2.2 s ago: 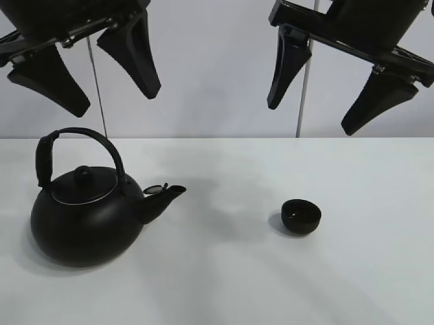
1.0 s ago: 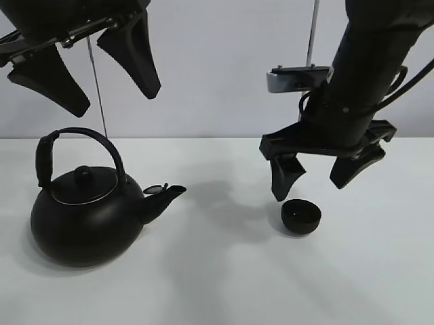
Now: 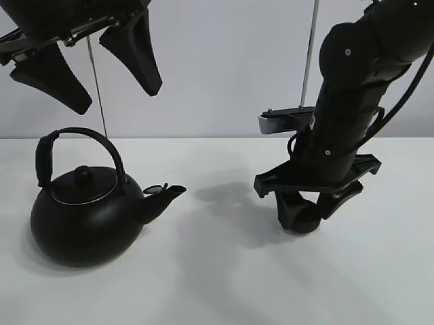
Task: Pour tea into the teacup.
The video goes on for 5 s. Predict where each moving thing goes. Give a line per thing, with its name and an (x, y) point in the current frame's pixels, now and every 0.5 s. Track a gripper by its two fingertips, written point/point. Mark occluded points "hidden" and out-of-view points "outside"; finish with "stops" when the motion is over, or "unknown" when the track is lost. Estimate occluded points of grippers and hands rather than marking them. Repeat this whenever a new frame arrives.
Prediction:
small black teacup: (301, 217) (302, 199) (270, 209) (238, 218) (232, 220) (225, 222) (222, 223) stops
right gripper: (287, 227)/(324, 217) (288, 212)/(317, 201) (256, 224)/(284, 207) (226, 235)/(251, 213) (221, 237)/(244, 215) (215, 239)/(238, 217) (211, 242)/(237, 217) (208, 245)/(243, 215) (244, 190)/(298, 175) (270, 132)/(336, 137) (282, 91)/(353, 111)

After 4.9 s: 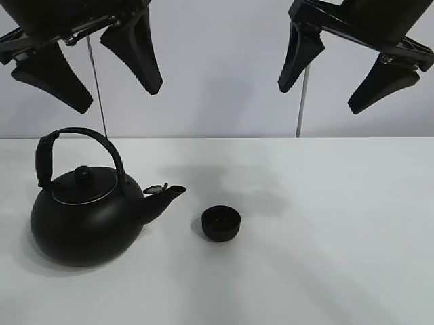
black teapot: (92, 207) (92, 207) (92, 207) (92, 207) (92, 207) (92, 207) (92, 207) (92, 207) (92, 207) (96, 205) (110, 195)
left gripper: (86, 109)/(156, 91) (86, 109)/(156, 91) (73, 105)/(143, 89) (78, 129)/(105, 120) (83, 154)/(68, 150) (78, 161)/(66, 156) (73, 144)/(64, 141) (74, 148)/(64, 145) (75, 153)/(65, 148) (74, 149)/(65, 144) (95, 137)/(85, 131)
right gripper: (282, 91)/(353, 111) (282, 91)/(353, 111) (278, 76)/(346, 97) (276, 59)/(341, 81) (273, 41)/(336, 64) stops

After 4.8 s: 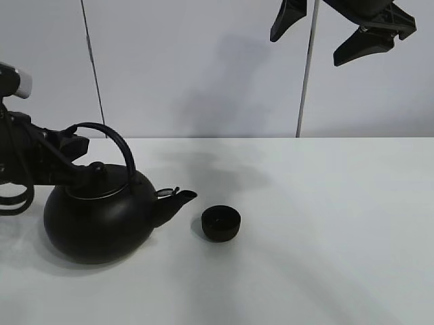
black teapot: (105, 204) (118, 180) (125, 172) (132, 172) (136, 175) (137, 176) (137, 174) (139, 175) (141, 176) stops
left gripper: (87, 146)/(77, 141) (106, 123)/(97, 117) (117, 116)/(107, 110) (126, 115)/(115, 109) (132, 117)/(122, 111) (135, 119)/(125, 113) (138, 117)/(128, 111) (142, 117)/(132, 111) (147, 117)/(137, 110) stops

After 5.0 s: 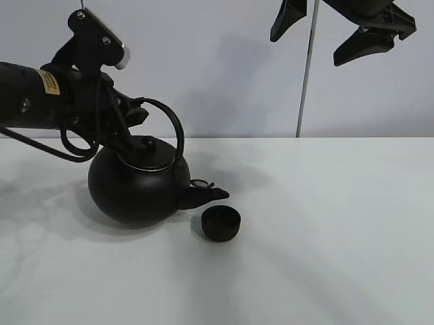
black teapot: (144, 175) (138, 155) (114, 170) (106, 190) (104, 198) (106, 202) (108, 206) stops
left gripper: (147, 115)/(137, 109) (125, 100)/(115, 94) (92, 117)/(81, 110) (82, 135)/(72, 128) (81, 142)/(71, 135) (86, 144)/(75, 139) (92, 145)/(81, 142) (81, 160)/(42, 152) (58, 108)/(76, 103) (16, 46)/(93, 39) (84, 51)/(157, 34)

